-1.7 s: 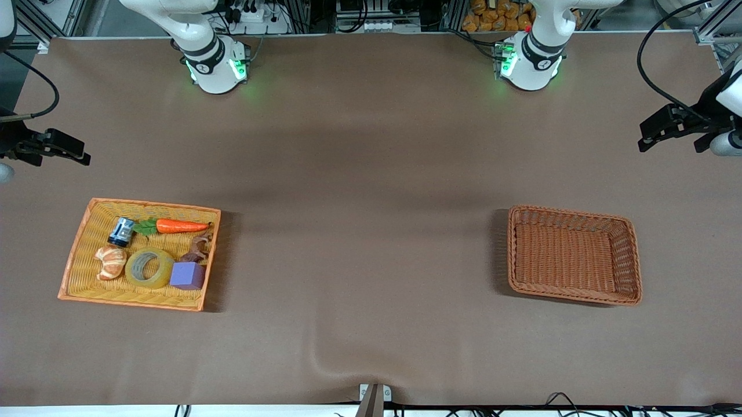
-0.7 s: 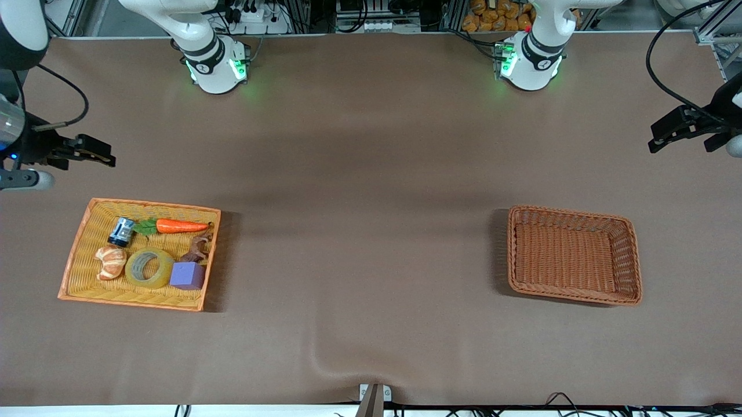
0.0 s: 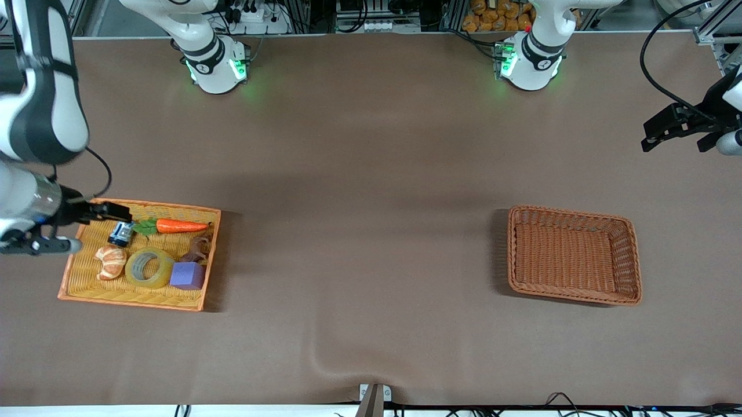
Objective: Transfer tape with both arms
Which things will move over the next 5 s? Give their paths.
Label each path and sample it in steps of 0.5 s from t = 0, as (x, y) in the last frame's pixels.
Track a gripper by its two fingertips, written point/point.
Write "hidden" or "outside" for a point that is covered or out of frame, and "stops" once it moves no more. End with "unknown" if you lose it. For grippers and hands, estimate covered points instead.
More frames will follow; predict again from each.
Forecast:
yellow tape roll: (150, 268) (150, 268) (150, 268) (150, 266) (149, 263) (146, 256) (231, 240) (315, 225) (355, 209) (396, 194) (408, 191)
robot's left gripper: (645, 148)/(697, 148) (625, 146)/(673, 149) (612, 146)/(659, 150) (607, 143)/(654, 148) (607, 139)/(653, 141) (618, 144)/(666, 144) (615, 154)/(663, 154) (617, 156)/(665, 155) (605, 157)/(653, 158) stops
robot's right gripper: (91, 221)/(129, 219) (113, 252)/(146, 244) (116, 272)/(147, 260) (123, 272)/(141, 264) (126, 271)/(133, 267) (117, 267)/(125, 263) (210, 260)/(217, 256) (290, 229)/(297, 227) (334, 214)/(342, 214) (371, 193)/(378, 194) (388, 184)/(395, 185)

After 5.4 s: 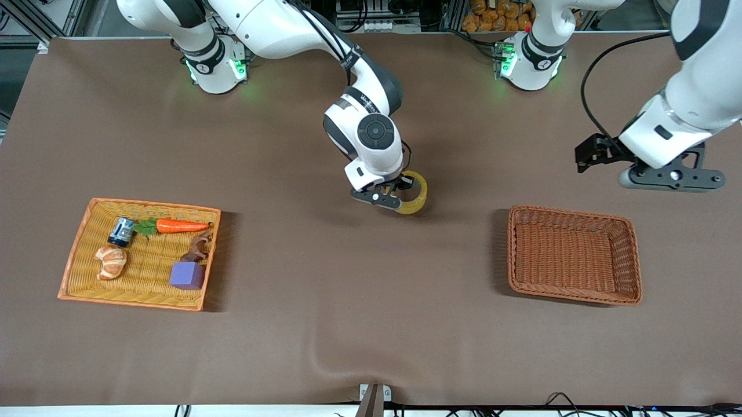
yellow tape roll: (407, 192) (404, 197) (402, 199) (402, 199) (402, 199) (403, 200) (407, 211) (412, 222) (503, 234) (558, 236) (574, 239)
robot's left gripper: (582, 169)/(630, 172) (576, 171)/(624, 173) (560, 191)/(606, 193) (463, 229)/(499, 222) (414, 215)/(446, 206) (402, 197)/(432, 190) (410, 198)/(426, 193) (424, 215)/(431, 212) (518, 233)/(526, 232) (593, 237)/(601, 237) (586, 237)/(593, 237)
robot's right gripper: (386, 186)/(393, 188) (382, 185)/(398, 189) (373, 184)/(403, 191) (323, 217)/(355, 217) (219, 243)/(253, 236) (135, 216)/(173, 207) (63, 178)/(106, 173) (35, 162)/(83, 163) (37, 159)/(86, 159) stops

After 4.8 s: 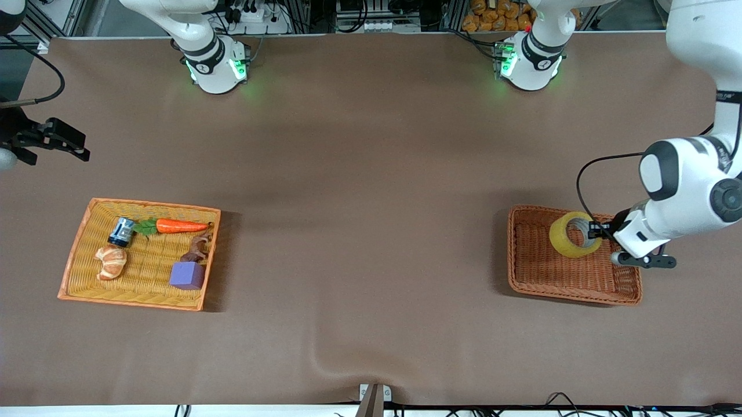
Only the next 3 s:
yellow tape roll: (575, 234) (574, 244) (569, 252) stops
robot's left gripper: (591, 235)/(599, 236) (589, 245)/(597, 245) (589, 256)/(617, 259) (611, 196)/(655, 196) (630, 157)/(680, 157) (637, 155)/(687, 154) (639, 152)/(690, 151)

